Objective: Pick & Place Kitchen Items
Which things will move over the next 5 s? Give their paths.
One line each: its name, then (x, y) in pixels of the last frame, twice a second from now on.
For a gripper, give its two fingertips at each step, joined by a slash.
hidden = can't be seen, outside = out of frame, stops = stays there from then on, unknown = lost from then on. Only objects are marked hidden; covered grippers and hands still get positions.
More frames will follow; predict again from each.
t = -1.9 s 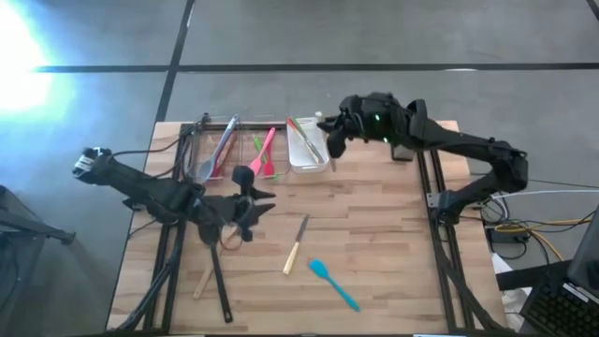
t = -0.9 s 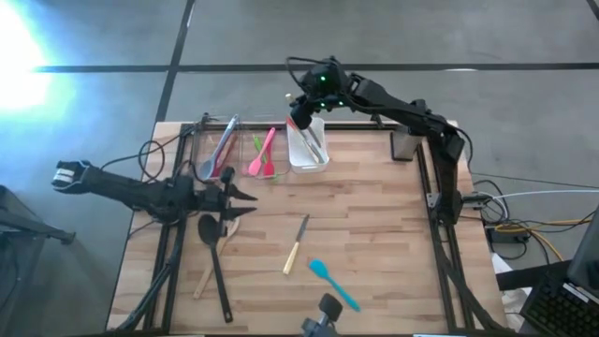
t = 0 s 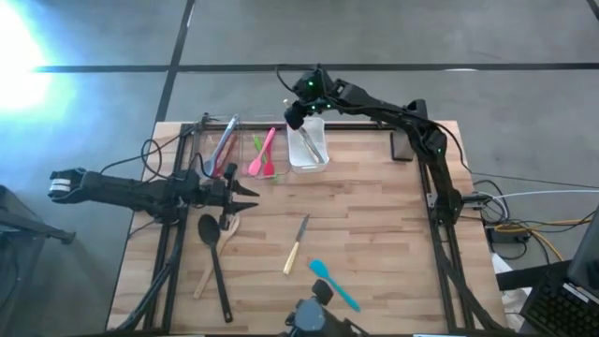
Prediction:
knife with cream handle: (300, 127) (302, 134) (303, 139) stops
robot's left gripper: (259, 195)/(258, 203) (259, 195)/(258, 203) (259, 195)/(258, 203) (259, 194)/(258, 202) (259, 194)/(258, 202) (259, 195)/(258, 203) (258, 194)/(257, 202) (254, 188)/(253, 196) (251, 186)/(250, 194) (250, 186)/(250, 194) (242, 191)/(241, 199)
robot's right gripper: (288, 110)/(289, 110) (291, 119)/(292, 118) (297, 121)/(298, 121) (298, 121)/(299, 121) (296, 121)/(299, 119) (295, 118)/(296, 117) (288, 135)/(288, 135) (283, 153)/(283, 153) (298, 163)/(298, 163) (324, 183)/(325, 183) (329, 210)/(329, 210)

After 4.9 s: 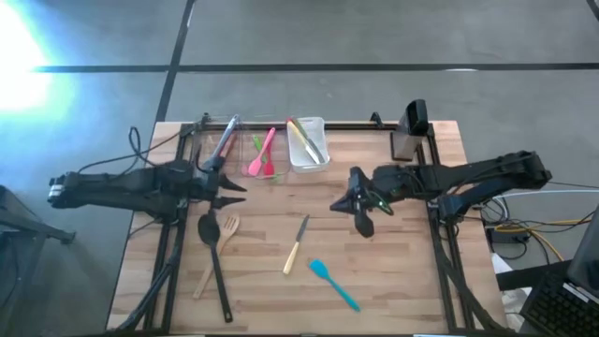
black serving spoon: (216, 265) (216, 265) (216, 265) (216, 265) (216, 265) (216, 265) (216, 265) (216, 265) (224, 255) (231, 244) (225, 170)
robot's left gripper: (246, 190)/(246, 198) (231, 213)/(227, 220) (229, 239)/(223, 245) (227, 261)/(221, 267) (227, 278)/(219, 284) (229, 280)/(216, 287) (230, 279)/(217, 285) (229, 278)/(219, 283) (227, 281)/(222, 284) (246, 258)/(242, 262) (251, 168)/(252, 175)
robot's right gripper: (330, 208)/(330, 208) (328, 202)/(328, 202) stops

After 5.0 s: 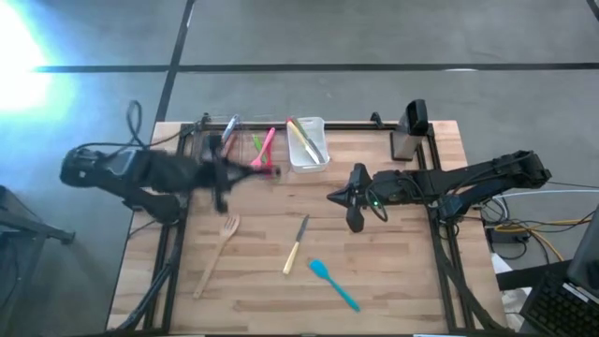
black serving spoon: (225, 170) (231, 119) (227, 124) (223, 129) (219, 134) (218, 135) (218, 139) stops
robot's left gripper: (251, 168)/(252, 175) (237, 105)/(241, 109) (235, 97)/(239, 100) (228, 104)/(232, 106) (224, 115)/(228, 117) (224, 120)/(227, 121) (222, 118)/(228, 120) (222, 113)/(231, 117) (242, 108)/(246, 113) (254, 127)/(254, 138) (264, 177)/(261, 193)

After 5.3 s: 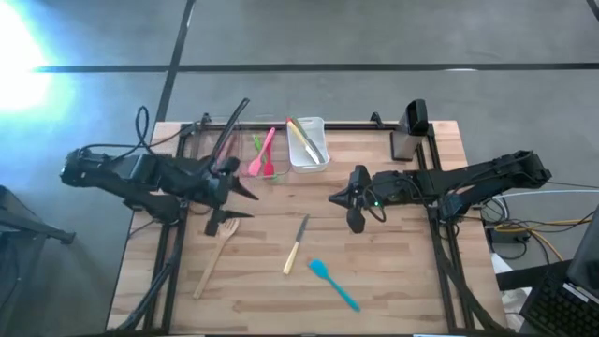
teal silicone spatula: (333, 284) (333, 284) (333, 284) (333, 284) (333, 284) (333, 284) (334, 283) (337, 278) (340, 273) (338, 263) (335, 250)
robot's left gripper: (258, 198)/(254, 214) (246, 197)/(245, 211) (240, 200)/(240, 211) (242, 197)/(243, 207) (244, 197)/(244, 207) (243, 197)/(243, 208) (243, 197)/(244, 208) (244, 198)/(245, 209) (245, 200)/(246, 210) (246, 200)/(246, 210) (254, 205)/(255, 216)
robot's right gripper: (329, 200)/(329, 200) (330, 217)/(330, 217) (334, 243)/(334, 243) (337, 270)/(337, 270) (326, 291)/(326, 290) (324, 278)/(325, 266) (321, 280)/(321, 262) (322, 278)/(322, 260) (322, 271)/(323, 262) (323, 266)/(323, 266) (317, 259)/(317, 259)

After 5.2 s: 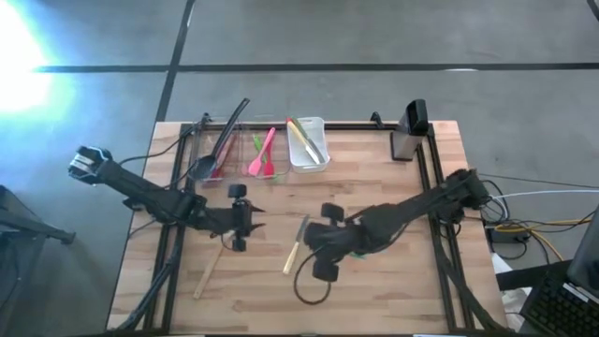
teal silicone spatula: (333, 244) (310, 229) (302, 223) (302, 221) (307, 227) (312, 237) (309, 234) (306, 230) stops
robot's left gripper: (264, 211)/(264, 222) (279, 211)/(278, 223) (285, 211)/(282, 222) (295, 217)/(293, 216) (312, 221)/(312, 219) (315, 221)/(314, 219) (317, 224)/(317, 221) (318, 223)/(318, 221) (321, 219)/(320, 218) stops
robot's right gripper: (311, 245)/(311, 245) (290, 229)/(290, 228) (278, 213)/(278, 212) (284, 228)/(284, 228) (289, 239)/(289, 238) (294, 250)/(294, 249) (292, 249)/(292, 249) (289, 246)/(289, 246) (289, 246)/(288, 245) (288, 247)/(287, 245) (293, 252)/(289, 236)

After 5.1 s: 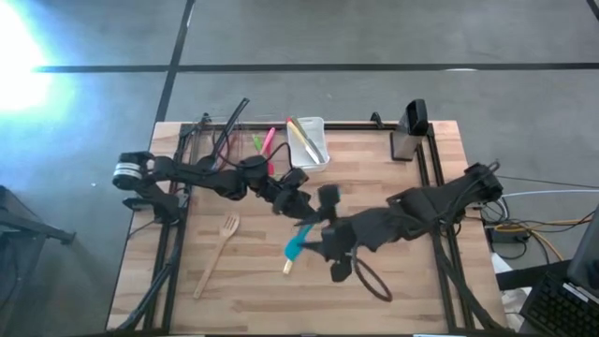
teal silicone spatula: (304, 230) (302, 222) (296, 196) (285, 149) (270, 131) (265, 138) (263, 148) (265, 151) stops
robot's left gripper: (321, 219)/(320, 220) (314, 219)/(313, 220) (306, 191)/(305, 192) (294, 141)/(294, 141) (274, 121)/(275, 121) (272, 131)/(273, 132) (267, 142)/(268, 143) (268, 145)/(269, 145) (269, 144)/(271, 144) (269, 143)/(272, 144) (265, 132)/(268, 133)
robot's right gripper: (297, 246)/(294, 229) (327, 223)/(329, 211) (341, 223)/(344, 215) (350, 220)/(353, 214) (362, 210)/(364, 204) (368, 203)/(371, 198) (368, 203)/(371, 199) (367, 204)/(370, 199) (368, 204)/(370, 200) (368, 204)/(371, 199) (363, 207)/(365, 202)

